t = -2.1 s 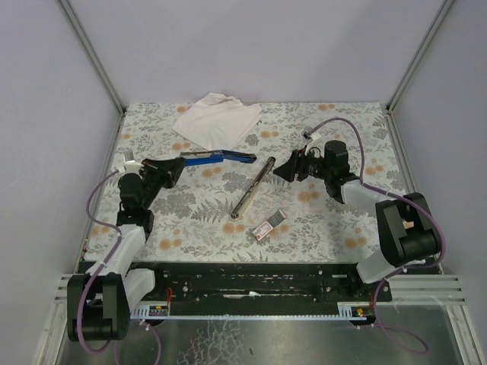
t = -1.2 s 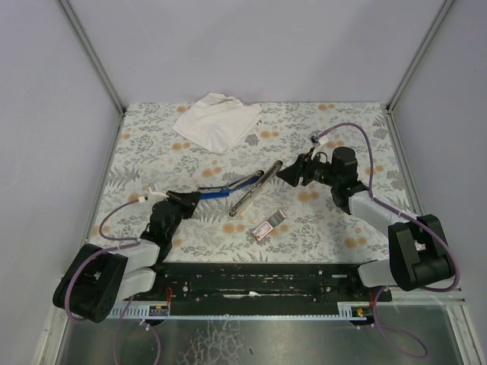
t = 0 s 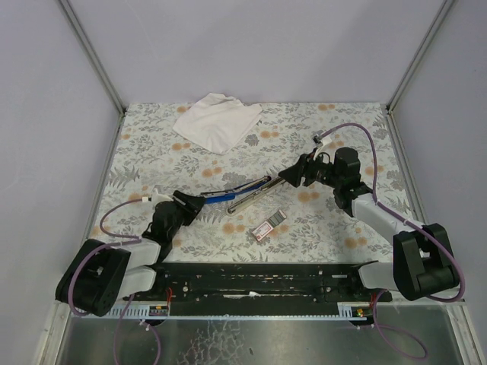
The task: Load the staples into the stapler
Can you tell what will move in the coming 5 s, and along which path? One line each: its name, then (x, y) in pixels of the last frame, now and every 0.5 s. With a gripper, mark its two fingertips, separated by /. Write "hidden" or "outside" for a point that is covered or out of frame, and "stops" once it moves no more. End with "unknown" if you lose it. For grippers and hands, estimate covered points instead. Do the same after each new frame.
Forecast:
blue stapler: (235, 192) (232, 194) (233, 195) (235, 195) (235, 195) (242, 192) (246, 189) (252, 184) stops
robot's left gripper: (197, 206)/(204, 197) (198, 205)/(201, 202) (203, 203)/(204, 202) (205, 203)/(206, 202) (206, 204)/(207, 203) (215, 198)/(216, 197) (210, 204)/(215, 199) (200, 207)/(208, 199) (188, 155)/(207, 149) (181, 158)/(203, 152) (178, 158)/(200, 152)
robot's right gripper: (279, 173)/(288, 168) (279, 174)/(288, 169) (260, 177)/(269, 173) (253, 185)/(262, 183) (254, 184)/(264, 182) (265, 178)/(276, 176) (268, 173)/(278, 171) (275, 169)/(285, 167) (275, 162)/(288, 158) (280, 215)/(287, 212) (273, 215)/(278, 211)

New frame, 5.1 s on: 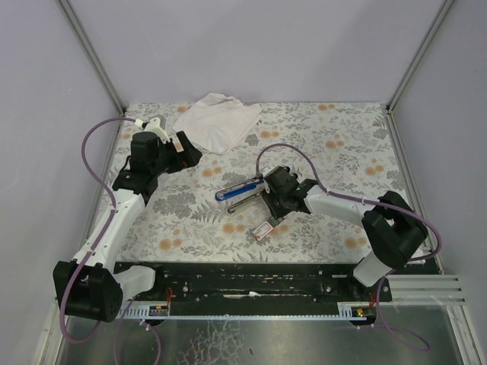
robot's left gripper: (178, 158)/(200, 152) (177, 158)/(199, 152) (177, 158)/(199, 152) (179, 160)/(201, 154) (181, 162)/(203, 156) (183, 163)/(204, 157) (183, 163)/(204, 157) (183, 163)/(204, 157) (183, 163)/(204, 158) (199, 173)/(217, 164) (217, 182)/(233, 174)

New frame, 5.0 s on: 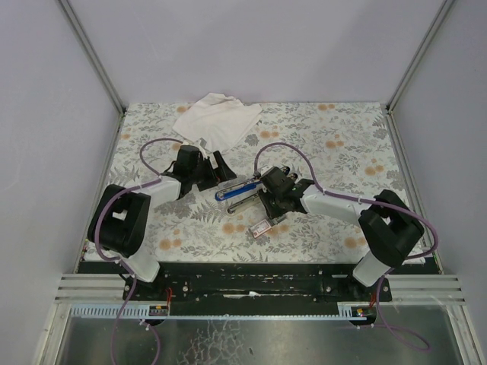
blue stapler: (252, 184) (252, 184) (252, 184) (253, 188) (253, 188) (253, 188) (254, 188) (254, 188) (257, 188) (261, 189) (265, 189)
silver stapler: (263, 194) (263, 194) (263, 194) (264, 195) (264, 195) (264, 195) (264, 196) (265, 196) (268, 197) (272, 197) (276, 198)
red and white staple box: (268, 225) (268, 225) (269, 225) (269, 225) (269, 225) (269, 225) (269, 225) (269, 225) (276, 226) (284, 228) (292, 229)
robot's left gripper: (217, 182)/(234, 174) (218, 183)/(235, 175) (222, 186)/(239, 179) (233, 206)/(250, 202) (231, 180)/(249, 176) (224, 183)/(243, 178) (225, 195)/(243, 190) (236, 206)/(254, 202) (257, 213)/(274, 211) (237, 178)/(255, 173) (190, 152)/(213, 147)
robot's right gripper: (268, 214)/(273, 212) (269, 216)/(273, 214) (270, 216)/(274, 215) (271, 213)/(277, 210) (273, 217)/(277, 214) (272, 218)/(277, 216) (274, 215)/(276, 214) (273, 210)/(276, 209) (281, 206)/(283, 206) stops

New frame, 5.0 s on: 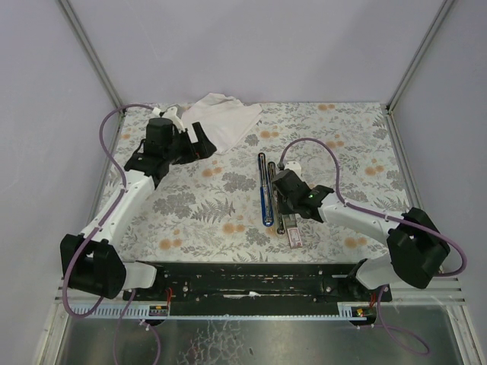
robot's left gripper: (191, 152)/(214, 146) (185, 153)/(207, 146) (182, 154)/(204, 146) (182, 155)/(203, 147) (182, 155)/(203, 147) (182, 157)/(202, 149) (182, 158)/(203, 150) (182, 158)/(203, 150) (182, 158)/(203, 150) (188, 161)/(208, 154) (246, 188)/(258, 190)
robot's right gripper: (279, 206)/(282, 206) (279, 208)/(282, 208) (279, 210)/(281, 210) (278, 211)/(281, 210) (276, 211)/(283, 210) (280, 207)/(288, 206) (288, 209)/(294, 208) (288, 209)/(293, 208) (288, 210)/(292, 209) (290, 202)/(293, 202) (269, 184)/(272, 184)

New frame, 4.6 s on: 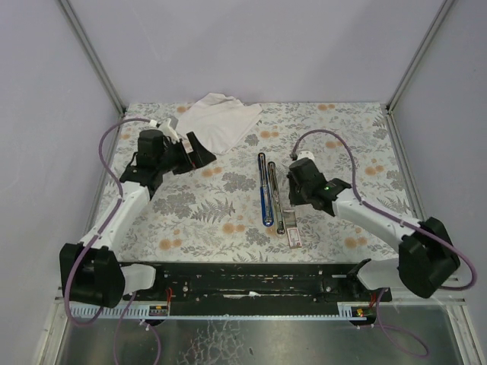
robot's left gripper: (196, 162)/(215, 156) (247, 190)/(258, 191) (253, 186)/(254, 189) (254, 187)/(255, 188) (254, 186)/(254, 187) (242, 216)/(244, 216) (238, 232)/(240, 232) (239, 235)/(247, 235) (250, 236)/(260, 236) (214, 184)/(236, 179) (160, 157)/(182, 146)
robot's right gripper: (291, 197)/(294, 196) (263, 181)/(265, 180) (251, 175)/(251, 174) (249, 178)/(250, 177) (249, 179)/(251, 177) (266, 178)/(281, 176) (276, 189)/(294, 184) (275, 198)/(294, 193) (273, 201)/(292, 197) (261, 217)/(274, 211) (247, 229)/(256, 222)

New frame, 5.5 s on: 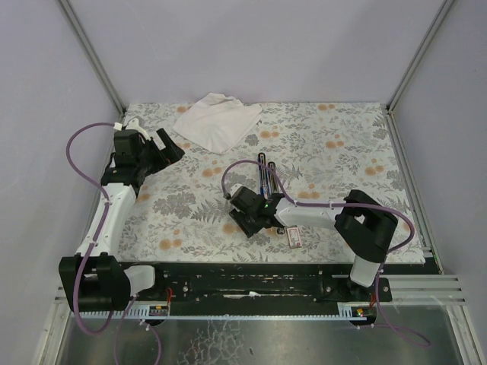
robot's right gripper: (246, 231)/(254, 224) (246, 230)/(249, 228) (251, 215)/(253, 213) (272, 201)/(274, 201) (274, 200)/(277, 199) (275, 201)/(277, 200) (277, 200)/(279, 200) (277, 201)/(279, 200) (277, 201)/(280, 201) (278, 203)/(281, 203) (281, 206)/(284, 206)

